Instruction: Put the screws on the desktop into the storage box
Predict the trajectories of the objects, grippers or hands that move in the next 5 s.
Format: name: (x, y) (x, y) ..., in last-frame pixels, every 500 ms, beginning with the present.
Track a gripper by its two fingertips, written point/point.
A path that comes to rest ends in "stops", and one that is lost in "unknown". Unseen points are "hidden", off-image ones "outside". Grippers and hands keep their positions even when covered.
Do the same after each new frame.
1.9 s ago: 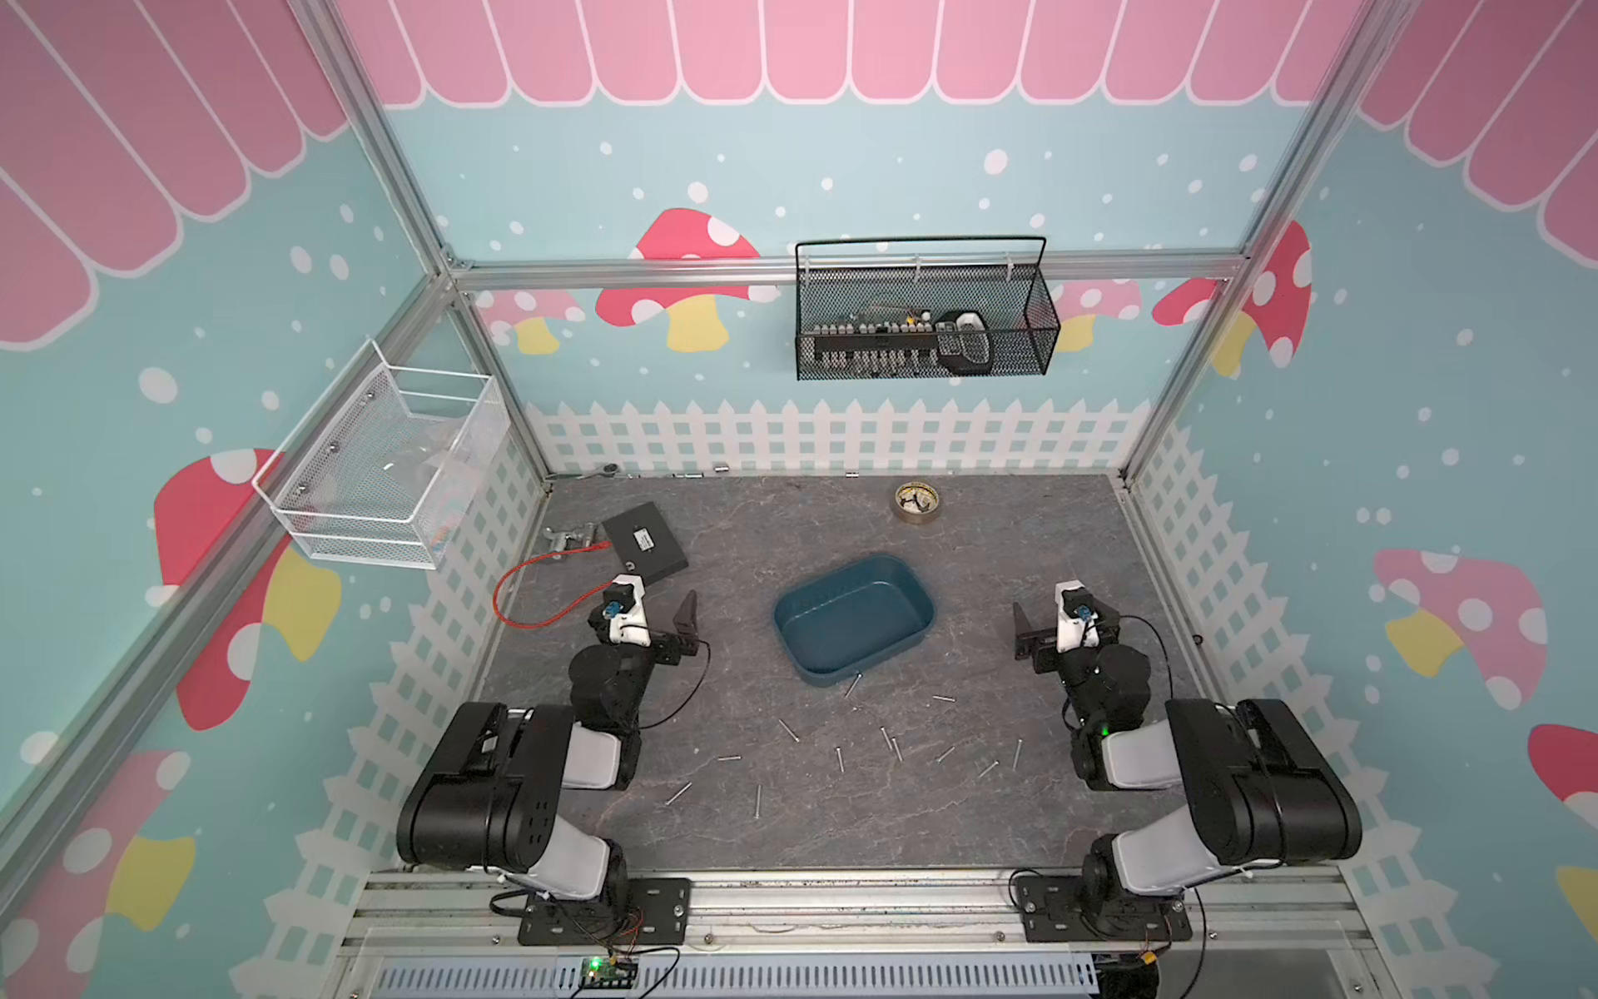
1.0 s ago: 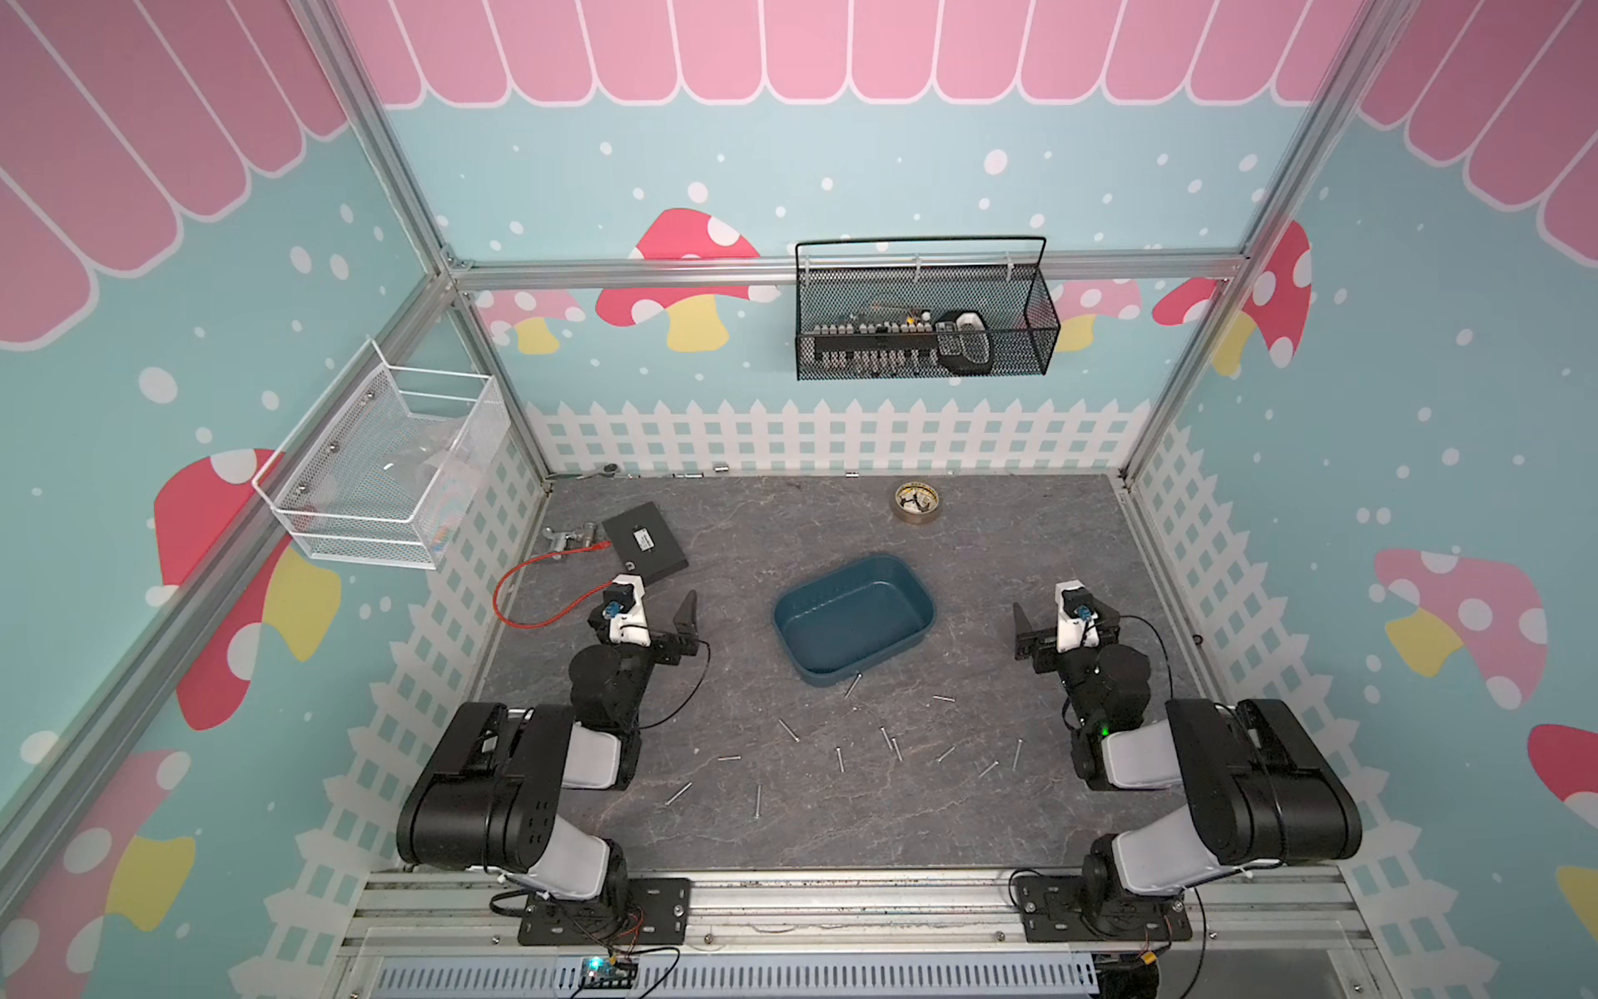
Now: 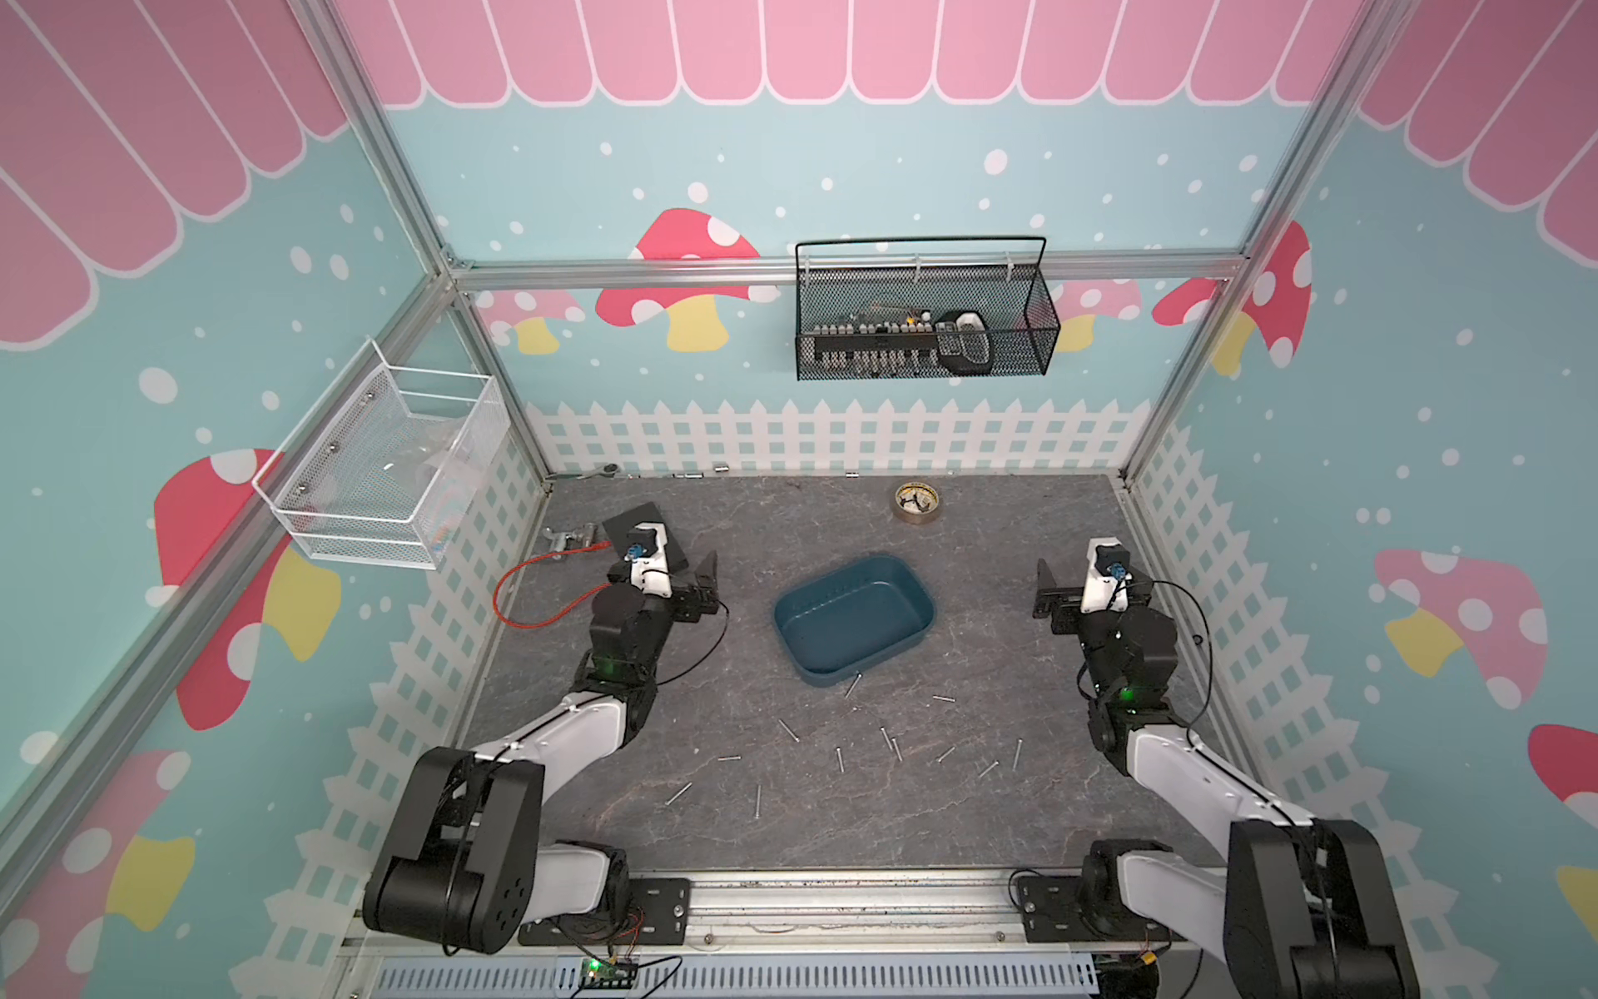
robot's left gripper: (654, 550)/(716, 555) (749, 567)/(810, 579) (751, 639)/(806, 648) (753, 673)/(806, 680) stops
robot's right gripper: (1041, 561)/(1111, 558) (987, 571)/(1051, 564) (942, 654)/(992, 634) (932, 685)/(966, 668) (931, 700)/(960, 687) (933, 703)/(954, 693) (932, 705)/(949, 697) (933, 702)/(939, 698) (934, 700)/(936, 699) (919, 646)/(920, 645) (894, 619)/(895, 618)

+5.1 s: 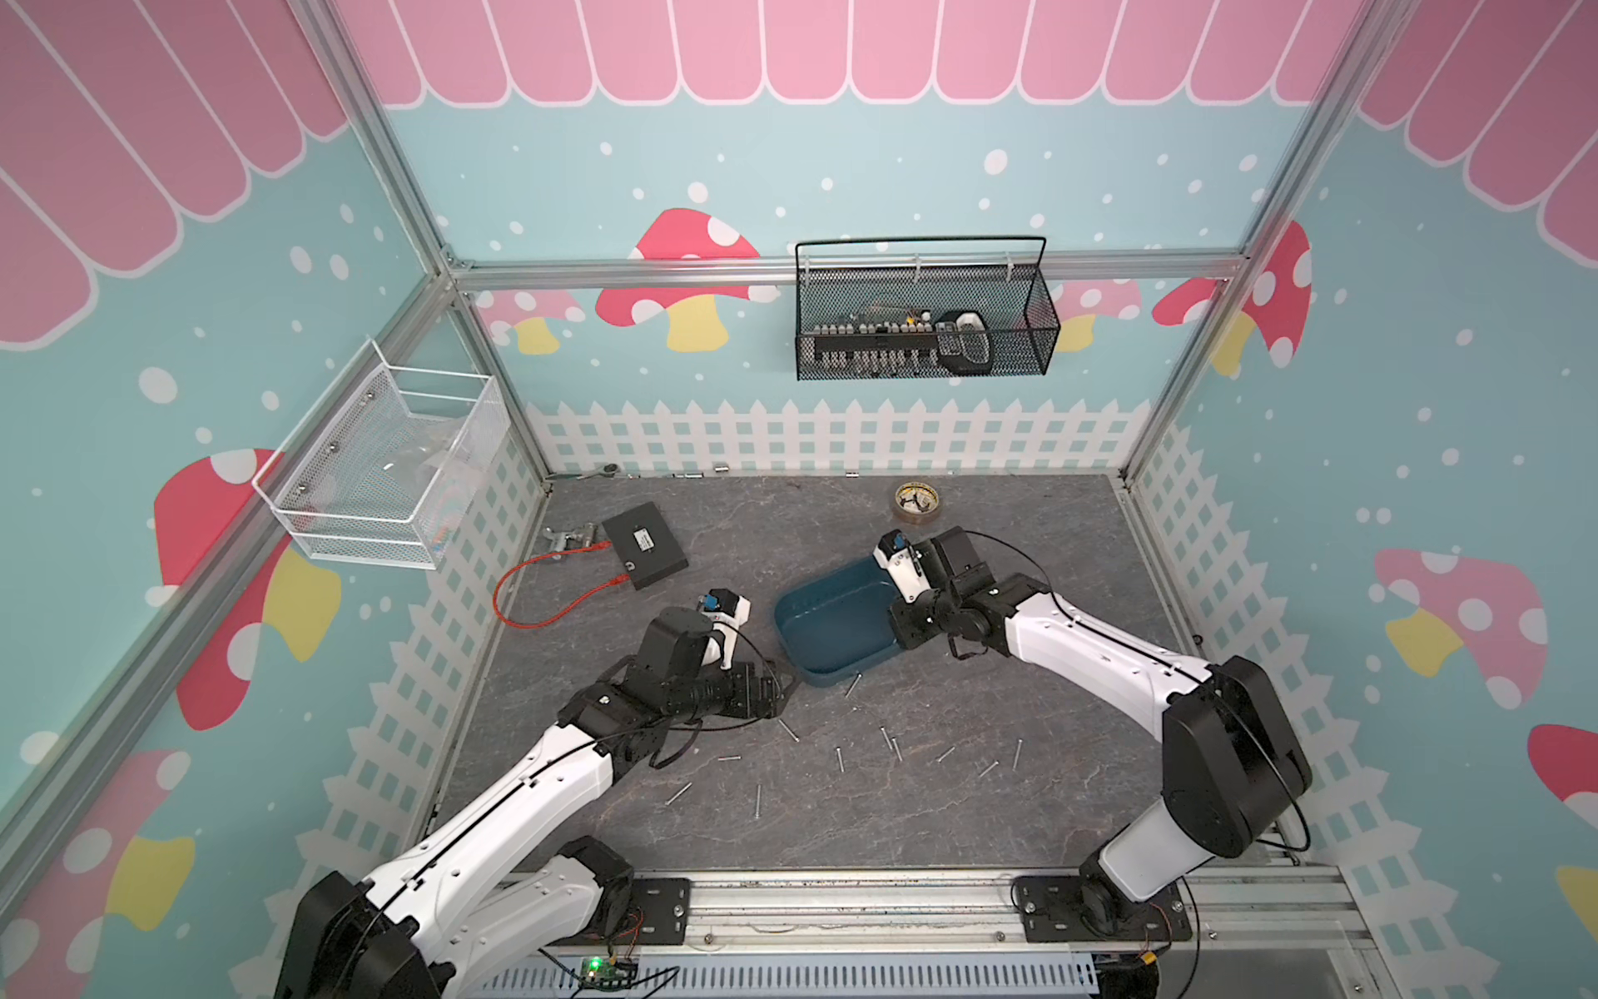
robot's left gripper: (745, 673)/(800, 678) (727, 689)/(785, 684) (708, 712)/(768, 697) (686, 754)/(742, 742) (702, 755)/(750, 745) (737, 772)/(776, 767) (749, 805)/(776, 803) (754, 805)/(770, 804) (754, 805)/(761, 804) (756, 803)/(760, 803) (783, 759)/(786, 759)
robot's right gripper: (891, 614)/(892, 613) (876, 610)/(893, 599) (864, 631)/(910, 597) (874, 643)/(918, 607) (877, 653)/(920, 617) stops

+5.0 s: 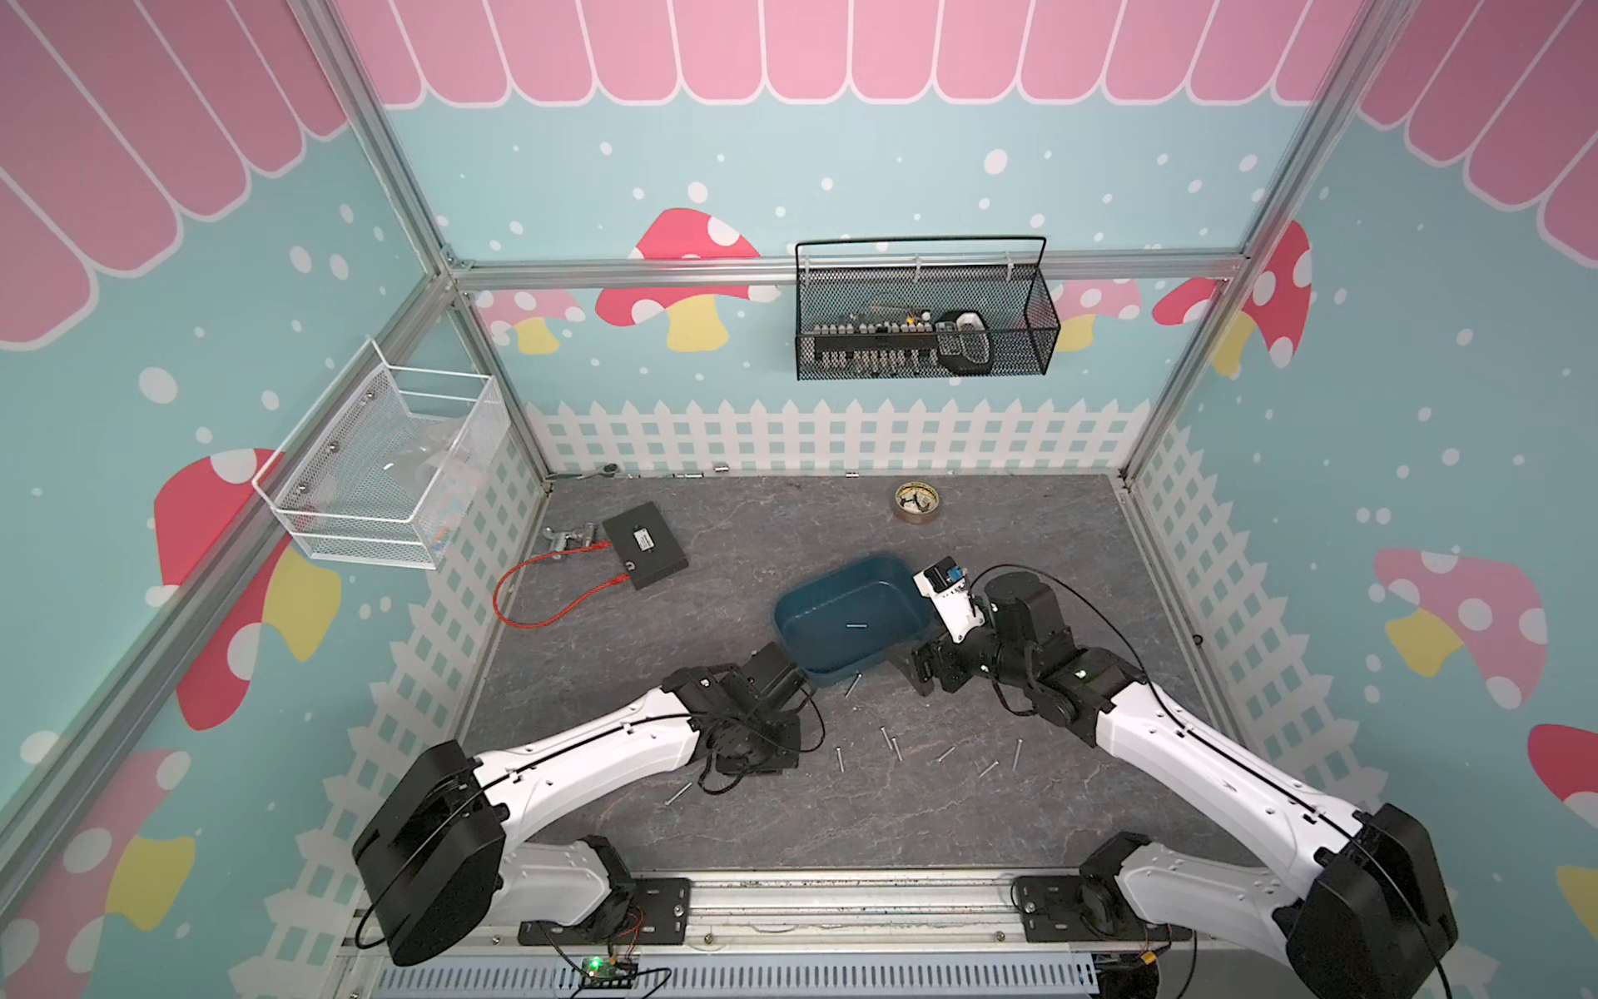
robot's left gripper: (783, 760)/(786, 759) (807, 696)/(810, 696) (830, 645)/(833, 645) (839, 638)/(842, 638) (819, 630)/(852, 627) (802, 625)/(859, 621) (774, 616)/(833, 620) (743, 655)/(801, 663) stops
robot's right gripper: (887, 652)/(932, 619) (892, 660)/(937, 629) (896, 666)/(942, 635) (898, 667)/(944, 637) (902, 671)/(949, 644) (903, 678)/(950, 651) (902, 695)/(950, 672) (901, 725)/(938, 707) (897, 751)/(927, 734) (899, 759)/(921, 746) (892, 759)/(910, 747)

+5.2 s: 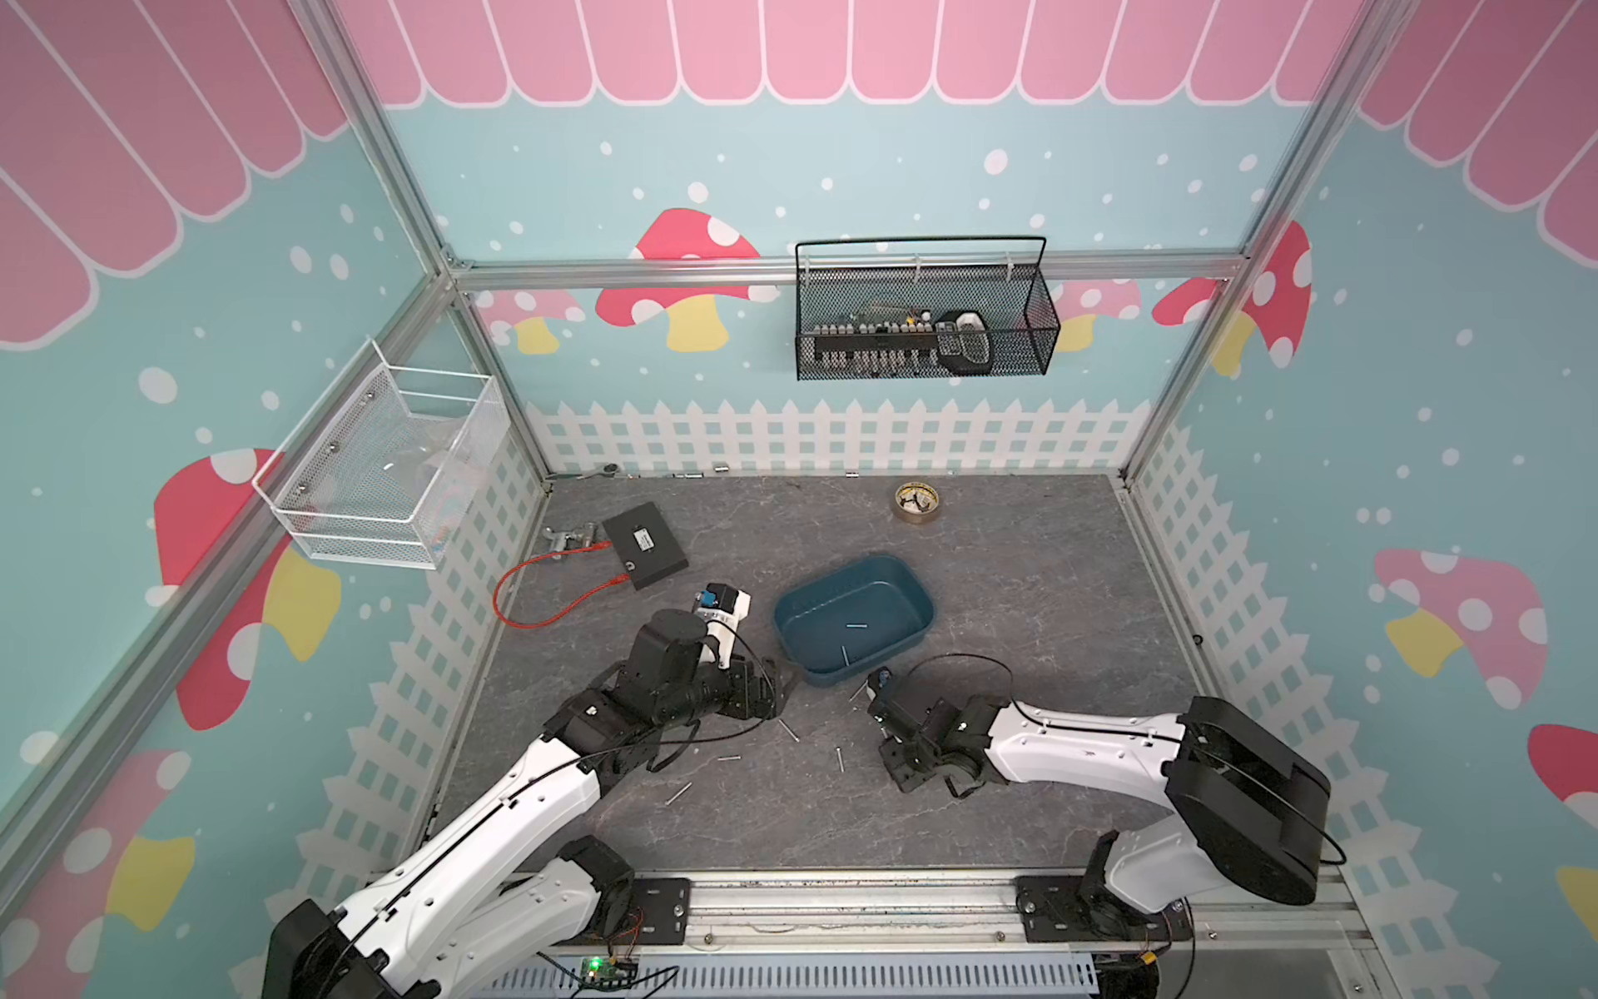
robot's right gripper: (892, 758)/(908, 748) (892, 755)/(900, 749) (902, 759)/(906, 756) (914, 750)/(916, 749) (885, 689)/(887, 688) (878, 710)/(893, 700) (873, 735)/(892, 722) (868, 742)/(885, 730) (869, 745)/(882, 735) stops

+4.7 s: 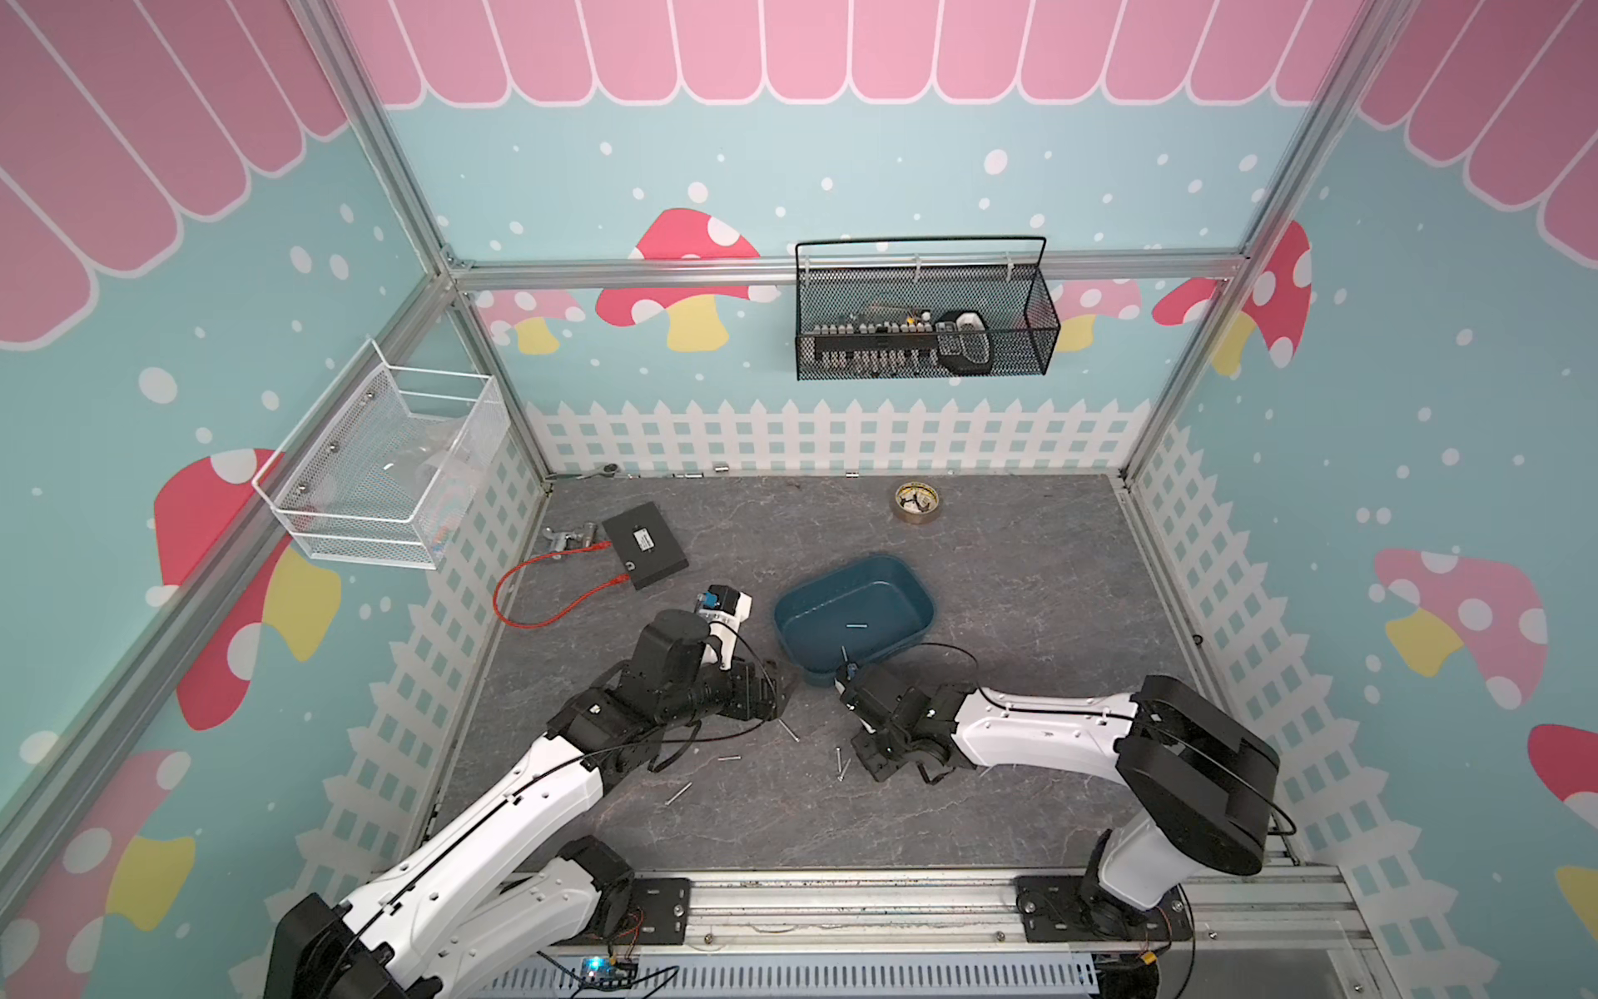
robot's left gripper: (745, 664)/(801, 674) (745, 665)/(801, 674) (744, 664)/(800, 673) (743, 666)/(800, 673) (741, 665)/(798, 671) (741, 665)/(798, 671) (743, 665)/(799, 673) (747, 698)/(799, 697) (771, 737)/(801, 730) stops
robot's right gripper: (871, 744)/(875, 740) (874, 739)/(877, 737) (861, 703)/(864, 702) (852, 633)/(854, 632) (851, 621)/(867, 610) (851, 625)/(879, 605) (885, 669)/(915, 650) (907, 714)/(944, 692) stops

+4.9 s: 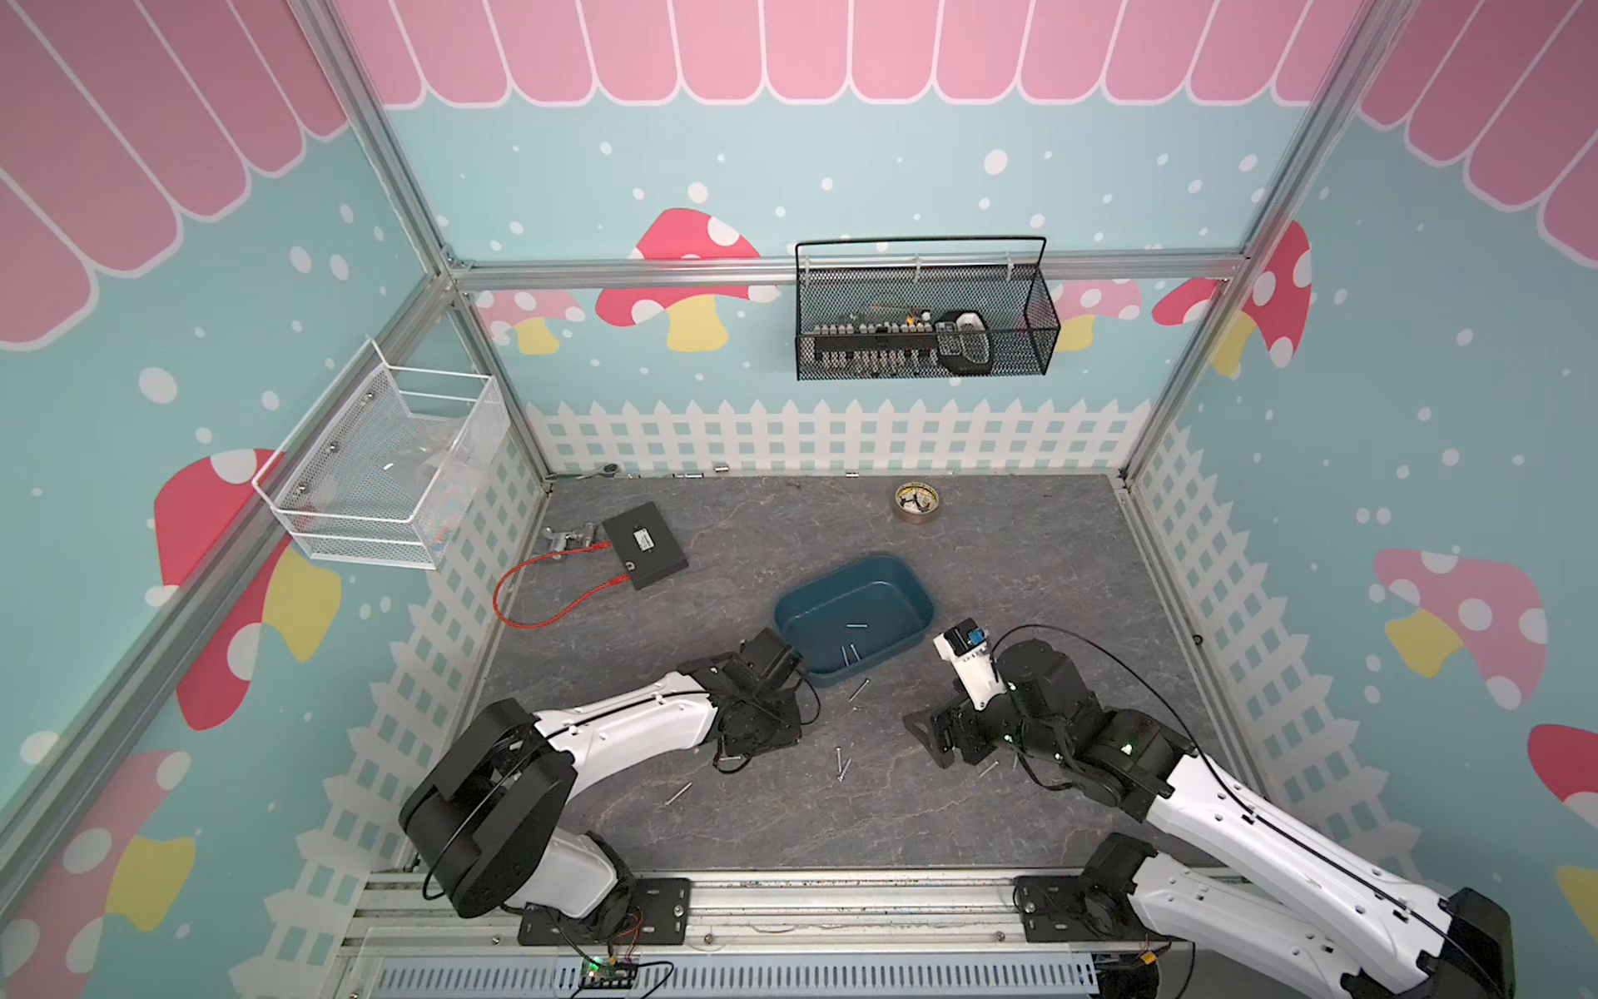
robot's left gripper: (775, 739)/(796, 733) (780, 733)/(799, 728) (783, 723)/(796, 720) (779, 722)/(784, 721) (784, 713)/(786, 713) (806, 655)/(809, 654) (825, 625)/(828, 625) (805, 610)/(851, 599) (765, 612)/(820, 604) (699, 635)/(756, 626) (675, 628)/(730, 615)
robot's right gripper: (905, 721)/(954, 687) (905, 721)/(954, 687) (904, 718)/(952, 684) (905, 719)/(952, 684) (905, 720)/(952, 686) (905, 720)/(952, 686) (905, 720)/(952, 686) (902, 723)/(949, 688) (879, 757)/(920, 712) (825, 751)/(858, 698) (762, 739)/(789, 686)

